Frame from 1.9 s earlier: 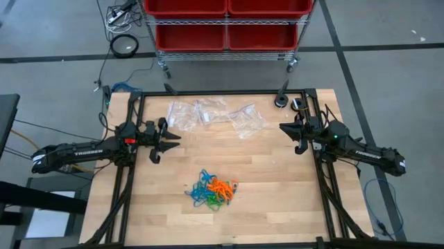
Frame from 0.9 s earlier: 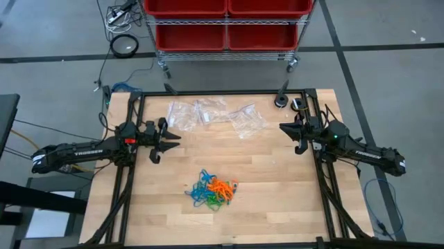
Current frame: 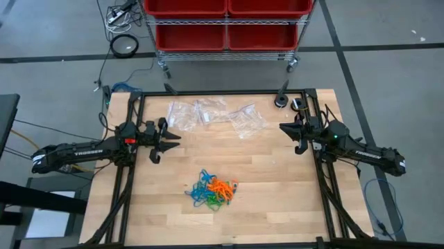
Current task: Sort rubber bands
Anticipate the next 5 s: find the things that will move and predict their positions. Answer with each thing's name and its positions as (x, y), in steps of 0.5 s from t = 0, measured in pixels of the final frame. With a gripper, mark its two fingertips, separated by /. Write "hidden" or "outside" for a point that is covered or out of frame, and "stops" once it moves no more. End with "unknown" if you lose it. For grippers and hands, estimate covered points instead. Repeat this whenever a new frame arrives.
robot's left gripper: (181, 139)/(180, 145) (178, 135)/(177, 141) (177, 134)/(175, 140) (178, 132)/(176, 137) (176, 114)/(178, 120) (178, 120)/(180, 126) (196, 126)/(198, 132) (206, 117)/(208, 123) (230, 112)/(231, 117) (235, 106)/(237, 112) (236, 108)/(237, 114)
robot's right gripper: (279, 126)/(279, 125) (283, 123)/(283, 121) (281, 124)/(281, 123) (279, 124)/(279, 123) (258, 118)/(258, 114) (247, 116)/(248, 111) (243, 118)/(244, 114) (243, 123)/(243, 119) (243, 138)/(243, 133) stops

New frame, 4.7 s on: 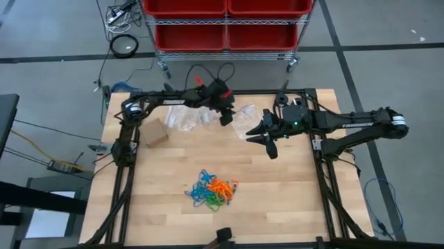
clear plastic zip bag: (248, 121) (248, 121) (248, 124) (245, 131) (239, 138) (232, 140) (234, 139) stops
robot's left gripper: (234, 108)/(235, 113) (236, 110)/(237, 115) (237, 111)/(238, 115) (241, 121)/(241, 121) (229, 126)/(229, 126) (220, 130)/(220, 130) (225, 128)/(225, 128) (225, 128)/(225, 128) (226, 128)/(226, 128) (218, 134)/(218, 134) (222, 134)/(222, 134)
robot's right gripper: (246, 140)/(246, 135) (246, 140)/(246, 135) (246, 141)/(246, 136) (246, 141)/(246, 136) (250, 142)/(250, 138) (251, 136)/(251, 131) (249, 130)/(250, 126) (242, 134)/(243, 130) (239, 135)/(239, 134) (240, 131)/(241, 129) (239, 131)/(241, 126)

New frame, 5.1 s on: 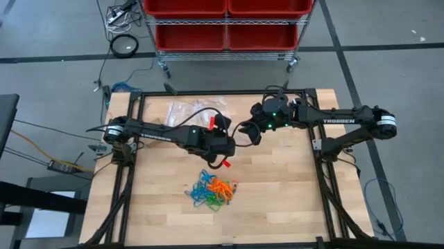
clear plastic zip bag: (236, 142) (235, 142) (235, 142) (234, 143) (232, 143) (226, 141) (226, 138) (226, 125) (237, 136) (236, 140) (235, 140)
robot's left gripper: (223, 134)/(223, 134) (225, 135)/(225, 135) (224, 132)/(224, 132) (226, 129)/(226, 129) (226, 138)/(226, 138) (221, 149)/(221, 150) (227, 141)/(224, 150) (214, 127)/(214, 139) (207, 160)/(207, 170) (202, 171)/(201, 180) (207, 178)/(206, 178)
robot's right gripper: (239, 131)/(241, 126) (239, 134)/(241, 129) (235, 142)/(237, 138) (234, 144)/(236, 141) (237, 136)/(237, 136) (233, 131)/(233, 131) (233, 129)/(233, 129) (239, 122)/(239, 122) (250, 134)/(250, 134) (247, 138)/(247, 138) (247, 137)/(247, 137)

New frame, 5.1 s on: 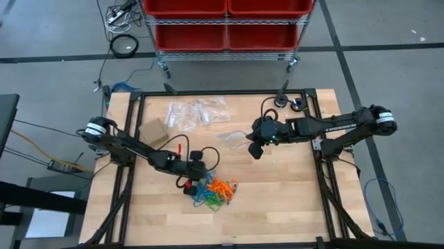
clear plastic zip bag: (235, 140) (235, 140) (235, 140) (235, 140) (235, 140) (235, 140) (232, 140) (228, 138) (222, 137) stops
blue rubber band: (208, 176) (214, 166) (213, 165) (212, 163) (211, 160) (212, 159) (222, 153) (231, 146) (232, 139) (217, 137) (219, 138)
blue rubber band: (207, 178) (213, 171) (211, 170) (211, 169) (211, 166) (215, 162) stops
robot's left gripper: (206, 175)/(206, 176) (209, 168)/(209, 168) (209, 167)/(209, 167) (210, 165)/(210, 165) (211, 163)/(210, 165) (212, 162)/(212, 162) (226, 165)/(226, 165) (231, 153)/(231, 153) (232, 144)/(232, 144) (219, 144)/(219, 144) (219, 138)/(219, 143)
robot's right gripper: (247, 137)/(247, 137) (247, 137)/(247, 137) (247, 137)/(247, 137) (247, 137)/(247, 137) (247, 137)/(247, 137) (247, 137)/(247, 137) (244, 137)/(244, 137) (238, 134)/(238, 134) (236, 131)/(236, 131) (232, 134)/(232, 134) (233, 135)/(233, 135)

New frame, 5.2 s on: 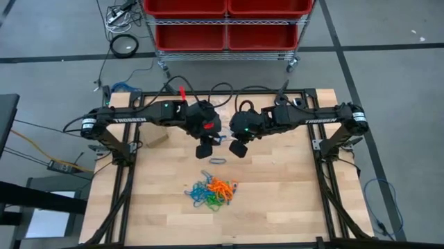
clear plastic zip bag: (221, 137) (223, 139) (231, 141) (229, 140) (232, 137) (246, 131) (243, 133) (232, 137) (231, 138) (234, 133) (241, 122)
blue rubber band: (219, 139) (222, 144) (231, 146) (224, 143) (227, 139) (240, 133) (238, 135) (229, 138) (228, 139) (231, 134) (237, 122)
blue rubber band: (218, 161) (218, 161) (218, 161) (218, 161) (218, 162) (217, 161) (222, 151) (228, 142) (228, 141) (231, 136) (238, 125)
robot's left gripper: (220, 138)/(220, 145) (211, 138)/(210, 147) (206, 158)/(204, 166) (211, 160)/(209, 167) (215, 161)/(214, 165) (214, 163)/(213, 163) (218, 150)/(218, 150) (226, 141)/(226, 141) (227, 139)/(226, 140) (228, 135)/(227, 141) (210, 141)/(209, 150)
robot's right gripper: (233, 136)/(233, 136) (236, 136)/(236, 136) (245, 138)/(245, 138) (242, 137)/(242, 137) (248, 133)/(248, 133) (265, 125)/(265, 125) (257, 133)/(257, 133) (242, 137)/(242, 137) (242, 139)/(242, 139) (242, 139)/(242, 139) (251, 122)/(251, 122)

